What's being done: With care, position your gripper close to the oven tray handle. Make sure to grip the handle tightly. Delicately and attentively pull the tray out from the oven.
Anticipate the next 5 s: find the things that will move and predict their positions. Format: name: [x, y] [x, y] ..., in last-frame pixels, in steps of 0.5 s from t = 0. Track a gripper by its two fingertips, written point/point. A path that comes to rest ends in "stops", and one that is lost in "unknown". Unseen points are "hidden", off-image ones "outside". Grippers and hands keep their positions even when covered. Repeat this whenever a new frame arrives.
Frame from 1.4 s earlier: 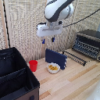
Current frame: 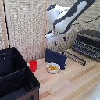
gripper: [65, 40]/[57, 44] [66, 40]/[59, 45] [69, 39]/[63, 45] [73, 38]/[68, 45] [77, 37]/[73, 45] [81, 38]/[77, 45] [85, 41]/[81, 47] [89, 42]/[85, 48] [91, 43]/[87, 49] [92, 44]/[89, 49] [91, 45]/[90, 47]

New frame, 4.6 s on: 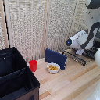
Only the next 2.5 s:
black metal oven tray: [91, 45] [91, 45] [91, 46] [89, 46] [86, 48] [85, 48]
gripper: [92, 44]/[89, 49] [91, 46]/[90, 47] [91, 46]/[91, 47] [88, 47]/[88, 48] [83, 50]/[82, 50] [82, 50]/[81, 51]

